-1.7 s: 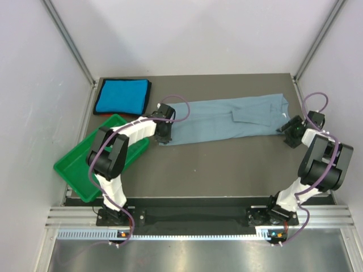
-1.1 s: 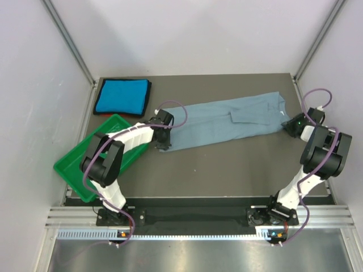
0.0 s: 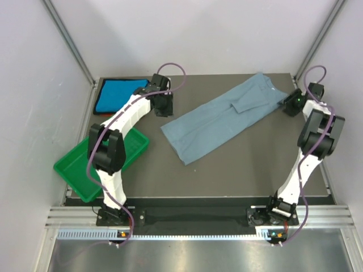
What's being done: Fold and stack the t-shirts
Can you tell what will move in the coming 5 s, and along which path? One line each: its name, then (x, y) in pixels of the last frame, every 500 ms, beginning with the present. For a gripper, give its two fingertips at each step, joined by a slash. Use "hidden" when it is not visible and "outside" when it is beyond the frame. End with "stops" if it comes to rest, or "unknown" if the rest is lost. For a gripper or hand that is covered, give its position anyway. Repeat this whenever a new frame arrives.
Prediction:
grey-blue t-shirt: (225, 118) (225, 118) (225, 118) (225, 118) (225, 118) (229, 124) (234, 133) (236, 137) stops
robot's left gripper: (168, 116)/(173, 116) (165, 121)/(171, 121) (162, 125)/(168, 125) (162, 126)/(166, 126) (161, 126)/(166, 126) (163, 122)/(168, 122) (179, 164)/(185, 165) (185, 169)/(191, 169) (186, 175)/(190, 175) (184, 165)/(190, 166) (188, 170)/(191, 170)
robot's right gripper: (277, 104)/(282, 110) (252, 131)/(258, 139) (205, 146)/(211, 153) (185, 157)/(191, 164) (187, 160)/(190, 162) (204, 168)/(204, 168) (237, 194)/(237, 194) (237, 189)/(242, 192) (254, 136)/(260, 140) (256, 120)/(262, 124) (252, 112)/(258, 116)

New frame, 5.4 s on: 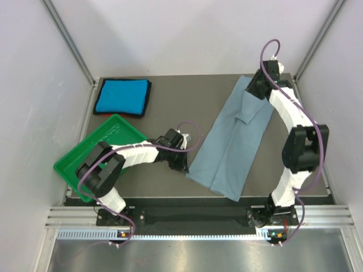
grey-blue t-shirt: (236, 137) (233, 140) (230, 143) (226, 144) (218, 139) (214, 139) stops
robot's left gripper: (188, 173)/(188, 173) (181, 179)/(181, 179) (181, 180)/(181, 180) (180, 179)/(180, 179) (178, 181)/(178, 181) (175, 182)/(177, 182) (171, 178)/(176, 177) (173, 174)/(178, 174) (175, 169)/(181, 169) (169, 169)/(178, 170) (170, 172)/(179, 173)
robot's right gripper: (247, 91)/(253, 94) (226, 94)/(231, 96) (225, 98)/(229, 101) (224, 97)/(224, 97) (207, 92)/(207, 92) (201, 91)/(206, 93) (212, 96)/(212, 96) (215, 114)/(215, 114) (214, 109)/(214, 109) (212, 119)/(213, 119) (213, 153)/(220, 155)

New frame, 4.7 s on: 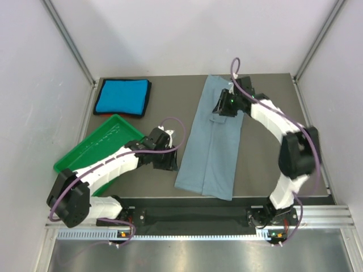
grey-blue t-shirt: (214, 137) (214, 137) (214, 137) (214, 137) (214, 137) (215, 134) (217, 127) (219, 121) (219, 114) stops
robot's left gripper: (169, 169)/(177, 170) (169, 175)/(179, 176) (172, 186)/(178, 186) (176, 186)/(176, 186) (173, 185)/(179, 184) (177, 186)/(177, 186) (189, 168)/(189, 168) (199, 128)/(199, 128) (197, 110)/(197, 110) (203, 103)/(203, 103) (202, 100)/(202, 100)
robot's right gripper: (213, 113)/(218, 114) (230, 186)/(238, 189) (231, 195)/(239, 200) (231, 196)/(231, 196) (232, 193)/(232, 193) (232, 193)/(232, 193) (234, 181)/(234, 181) (244, 145)/(244, 145) (241, 118)/(241, 118) (242, 115)/(242, 115) (245, 112)/(245, 112)

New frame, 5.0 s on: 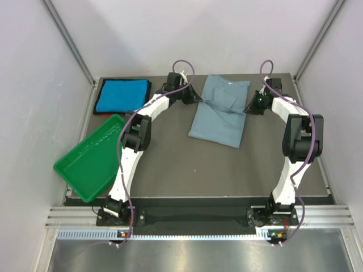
grey-blue t-shirt: (220, 111) (220, 110) (220, 110) (220, 110) (220, 112) (221, 120) (221, 122) (221, 122) (221, 122) (222, 124) (222, 125)
robot's left gripper: (202, 100)/(202, 100) (196, 101)/(201, 99) (187, 110)/(192, 109) (189, 128)/(194, 128) (193, 133)/(193, 133) (194, 148)/(194, 148) (192, 150)/(194, 149) (192, 149)/(195, 148) (194, 147)/(195, 147) (194, 149)/(194, 149) (193, 152)/(193, 152)
robot's right gripper: (245, 112)/(245, 112) (242, 107)/(245, 109) (244, 126)/(250, 129) (233, 142)/(239, 144) (237, 146)/(237, 146) (241, 158)/(243, 159) (242, 158)/(246, 160) (242, 156)/(245, 157) (243, 154)/(244, 154) (245, 157)/(245, 157) (246, 160)/(246, 160)

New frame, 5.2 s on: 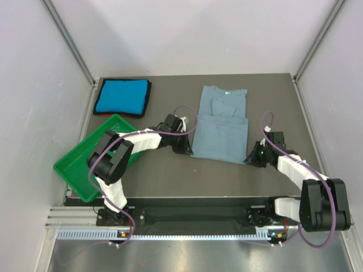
grey-blue t-shirt: (222, 125) (222, 125) (222, 125) (222, 126) (223, 128) (222, 129) (220, 124) (219, 116) (219, 111) stops
robot's left gripper: (192, 153)/(192, 153) (187, 154)/(191, 153) (189, 158)/(194, 157) (192, 157)/(192, 157) (195, 159)/(195, 159) (195, 157)/(195, 157) (195, 114)/(195, 114) (196, 96)/(196, 96) (203, 87)/(203, 87) (198, 88)/(201, 87) (192, 91)/(197, 90)
robot's right gripper: (246, 161)/(246, 161) (245, 160)/(251, 164) (242, 161)/(247, 167) (246, 164)/(246, 164) (252, 162)/(252, 162) (258, 161)/(258, 161) (255, 123)/(255, 123) (247, 100)/(247, 100) (246, 96)/(246, 96) (246, 94)/(248, 96) (246, 99)/(254, 105)

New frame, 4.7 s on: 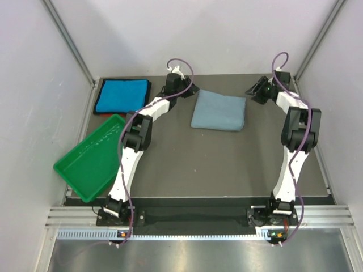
grey-blue t-shirt: (219, 110) (219, 110) (219, 110) (219, 111) (218, 115) (215, 117) stops
robot's left gripper: (196, 90)/(199, 89) (196, 98)/(201, 97) (192, 121)/(197, 121) (195, 123)/(195, 123) (193, 127)/(193, 127) (190, 130)/(190, 130) (187, 112)/(193, 111) (191, 109)/(197, 108) (194, 107)/(194, 107) (192, 106)/(194, 105) (189, 98)/(193, 96)
robot's right gripper: (246, 93)/(251, 98) (244, 107)/(253, 113) (237, 119)/(246, 124) (235, 120)/(241, 124) (237, 130)/(237, 130) (233, 128)/(240, 132) (233, 133)/(239, 136) (232, 133)/(238, 136) (234, 136)/(235, 136) (234, 132)/(239, 135) (236, 114)/(237, 114)

